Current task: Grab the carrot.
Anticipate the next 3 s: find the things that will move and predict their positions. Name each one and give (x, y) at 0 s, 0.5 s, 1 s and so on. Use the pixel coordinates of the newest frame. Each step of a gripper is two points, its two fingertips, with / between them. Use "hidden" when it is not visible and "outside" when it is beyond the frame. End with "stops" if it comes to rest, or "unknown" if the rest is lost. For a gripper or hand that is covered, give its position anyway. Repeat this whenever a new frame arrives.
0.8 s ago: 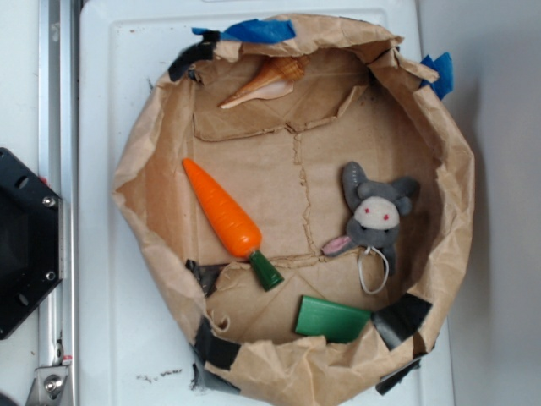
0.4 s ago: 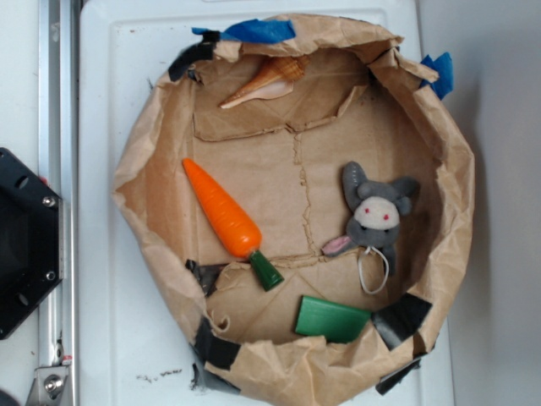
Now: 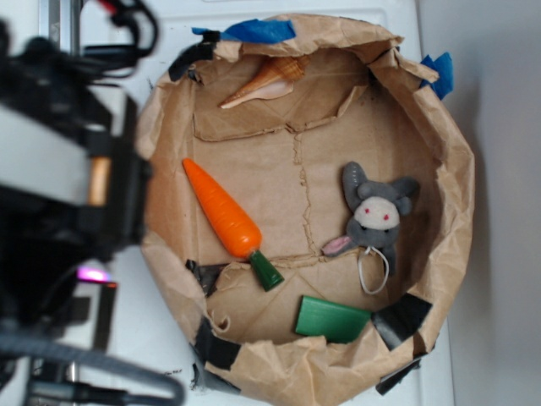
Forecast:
orange toy carrot: (231, 222) (231, 222) (231, 222) (231, 222) (235, 220) (246, 214) (253, 210)
robot's right gripper: (125, 155)/(105, 292) (244, 182)/(189, 280) (271, 132)/(233, 216) (290, 131)/(256, 208) (263, 181)/(222, 248) (265, 190)/(227, 251) (270, 197)/(242, 241)

